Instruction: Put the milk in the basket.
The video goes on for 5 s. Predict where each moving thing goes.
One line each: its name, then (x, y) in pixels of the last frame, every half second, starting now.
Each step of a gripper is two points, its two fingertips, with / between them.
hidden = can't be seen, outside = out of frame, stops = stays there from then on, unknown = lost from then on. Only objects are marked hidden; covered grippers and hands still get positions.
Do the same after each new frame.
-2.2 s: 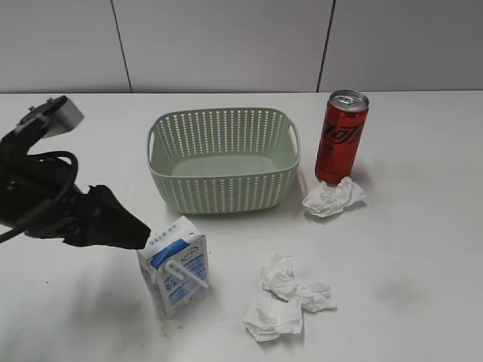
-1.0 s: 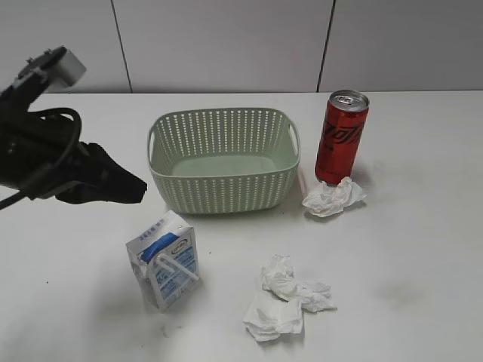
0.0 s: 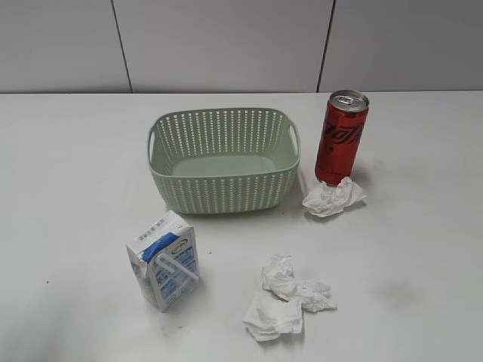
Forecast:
robot's left gripper: outside outside outside outside outside outside outside outside outside outside outside/(25, 184)

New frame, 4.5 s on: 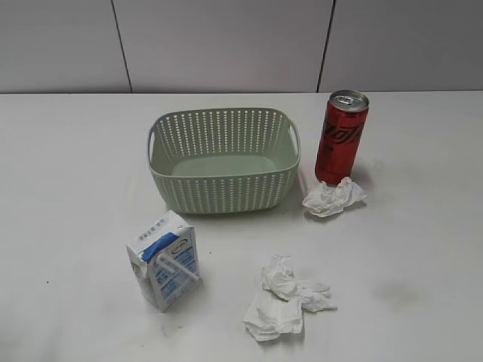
blue and white milk carton: (164, 261) (164, 261) (164, 261) (164, 261) (164, 261) (165, 260) (186, 188) (208, 117) (223, 95) (232, 129) (236, 146)
robot's left gripper: outside outside/(23, 184) (39, 113)/(69, 131) (130, 164)/(158, 191) (151, 233)/(176, 263) (154, 258)/(168, 274) (145, 182)/(159, 199) (174, 9)/(190, 29) (218, 111)/(230, 126) (232, 133)/(245, 147) (226, 116)/(256, 144)

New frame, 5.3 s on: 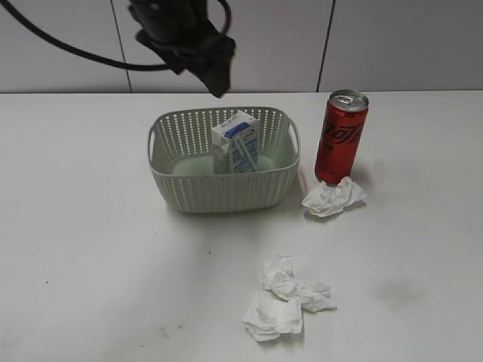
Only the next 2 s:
robot's left gripper: (189, 70)/(222, 94) (16, 17)/(60, 23) outside outside outside

